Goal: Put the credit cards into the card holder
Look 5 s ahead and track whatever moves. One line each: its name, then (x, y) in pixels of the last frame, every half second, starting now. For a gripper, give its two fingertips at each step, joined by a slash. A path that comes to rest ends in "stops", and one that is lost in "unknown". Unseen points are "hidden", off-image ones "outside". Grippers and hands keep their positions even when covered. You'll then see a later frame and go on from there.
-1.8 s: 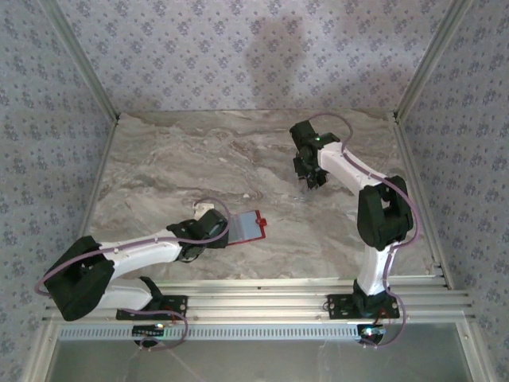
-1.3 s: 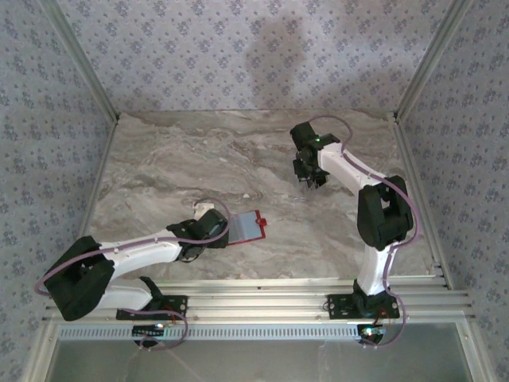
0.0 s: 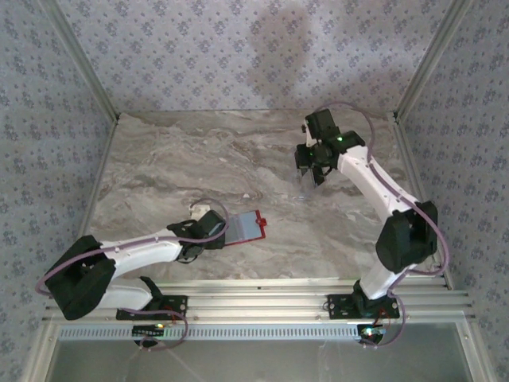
black credit card: (303, 164) (266, 197) (245, 208) (244, 218) (242, 222) (239, 224) (237, 224) (236, 224) (234, 223) stops
red card holder: (239, 228) (235, 227) (235, 227) (235, 227) (233, 227) (232, 227) (232, 226) (230, 226) stops
robot's left gripper: (188, 233)/(216, 233) (180, 230)/(209, 229) (184, 222)/(212, 220) (190, 226)/(218, 225) (186, 230)/(214, 227) stops
robot's right gripper: (304, 160)/(304, 160) (269, 195)/(270, 195) (249, 208)/(249, 208) (246, 215)/(246, 215) (246, 222)/(246, 222) (245, 223)/(245, 224) (241, 223)/(241, 223) (240, 223)/(240, 223) (239, 221)/(239, 221) stops

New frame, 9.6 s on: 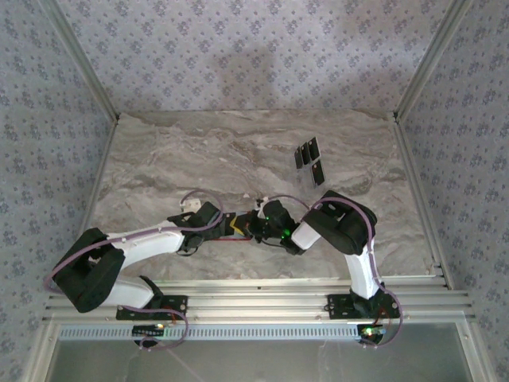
robot's left gripper: (182, 231)/(210, 226) (182, 231)/(209, 226) (174, 231)/(202, 224) (172, 237)/(200, 231) stops
robot's right gripper: (232, 225)/(232, 225) (225, 219)/(233, 227) (231, 219)/(245, 223) (240, 224)/(247, 224) (238, 222)/(243, 222) (233, 223)/(238, 223) (225, 223)/(230, 223) (220, 225)/(232, 225) (231, 225)/(243, 225) (242, 221)/(243, 221) (240, 226)/(241, 226)

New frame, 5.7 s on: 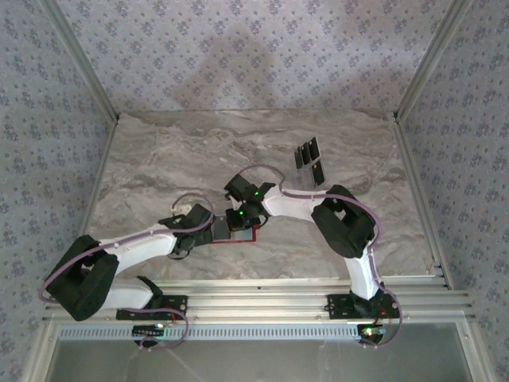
red card holder: (232, 228) (231, 228) (231, 228) (231, 228) (231, 228) (231, 228) (232, 227) (234, 226) (240, 225) stops
robot's left gripper: (175, 239)/(202, 232) (173, 237)/(201, 230) (171, 231)/(199, 224) (172, 232)/(200, 224) (188, 226)/(215, 220) (205, 227)/(229, 221) (205, 226)/(229, 220) (214, 223)/(237, 219) (226, 214)/(248, 210) (242, 217)/(263, 215) (244, 216)/(267, 214)
robot's right gripper: (232, 228)/(232, 228) (235, 221)/(245, 219) (240, 223)/(255, 215) (252, 219)/(257, 215) (265, 221)/(265, 221) stops

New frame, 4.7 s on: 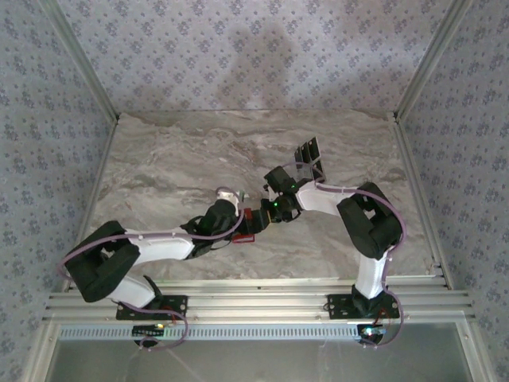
robot's left gripper: (246, 218)/(267, 215) (228, 209)/(254, 206) (202, 232)/(229, 231) (208, 231)/(235, 231) stops

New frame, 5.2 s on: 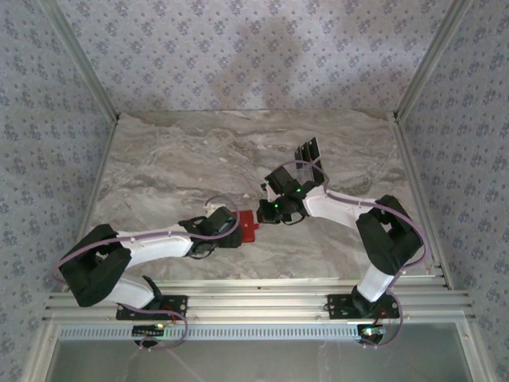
robot's left gripper: (208, 233)/(235, 234) (208, 233)/(235, 234) (208, 233)/(235, 233) (208, 233)/(235, 233) (208, 233)/(235, 233) (208, 233)/(235, 233) (208, 233)/(235, 233) (189, 206)/(219, 203) (130, 168)/(162, 161) (140, 201)/(167, 196) (149, 182)/(176, 182)
robot's right gripper: (259, 220)/(260, 220) (250, 221)/(250, 221) (248, 221)/(249, 221) (247, 223)/(247, 223) (245, 223)/(245, 223) (245, 224)/(245, 224) (235, 218)/(243, 219) (238, 168)/(257, 173) (330, 140)/(356, 152) (355, 183)/(384, 191) (347, 181)/(375, 185)

